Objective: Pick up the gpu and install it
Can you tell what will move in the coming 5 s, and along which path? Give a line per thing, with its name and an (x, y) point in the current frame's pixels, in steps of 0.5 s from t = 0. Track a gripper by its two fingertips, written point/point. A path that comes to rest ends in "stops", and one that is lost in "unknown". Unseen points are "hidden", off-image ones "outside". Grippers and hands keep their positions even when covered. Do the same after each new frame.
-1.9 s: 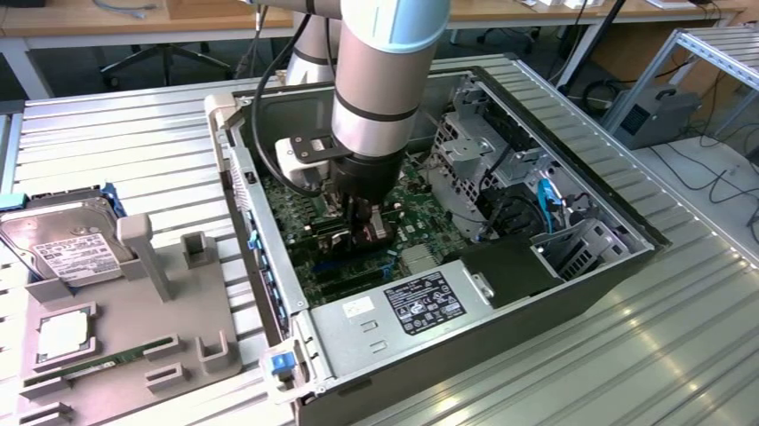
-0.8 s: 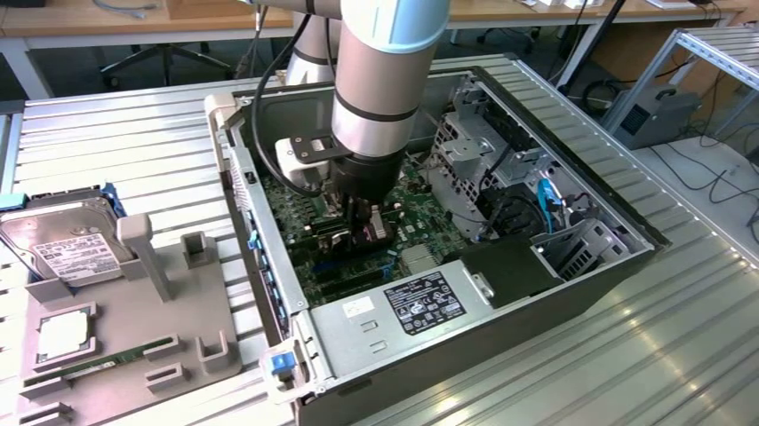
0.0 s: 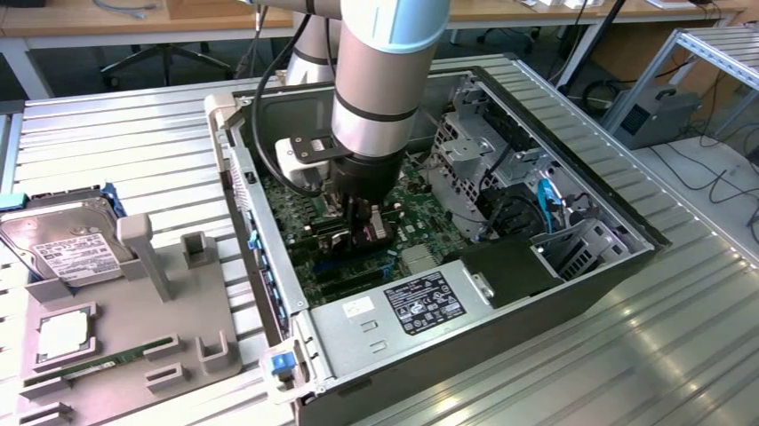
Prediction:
gripper: (347, 234)/(351, 245) (347, 235)/(351, 245) (347, 235)/(351, 245) (347, 235)/(351, 245) (347, 234)/(351, 245) (346, 231)/(352, 246) (348, 216)/(355, 231) (350, 208)/(356, 224) stops

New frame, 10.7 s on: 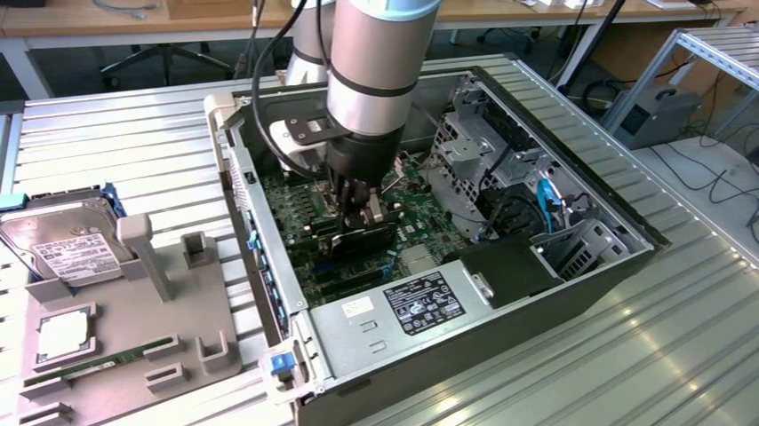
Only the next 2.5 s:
gripper: (346, 226)/(346, 226) (347, 222)/(347, 222) (348, 214)/(348, 214) (352, 210)/(352, 210) (353, 201)/(354, 201) (355, 193)/(355, 193)

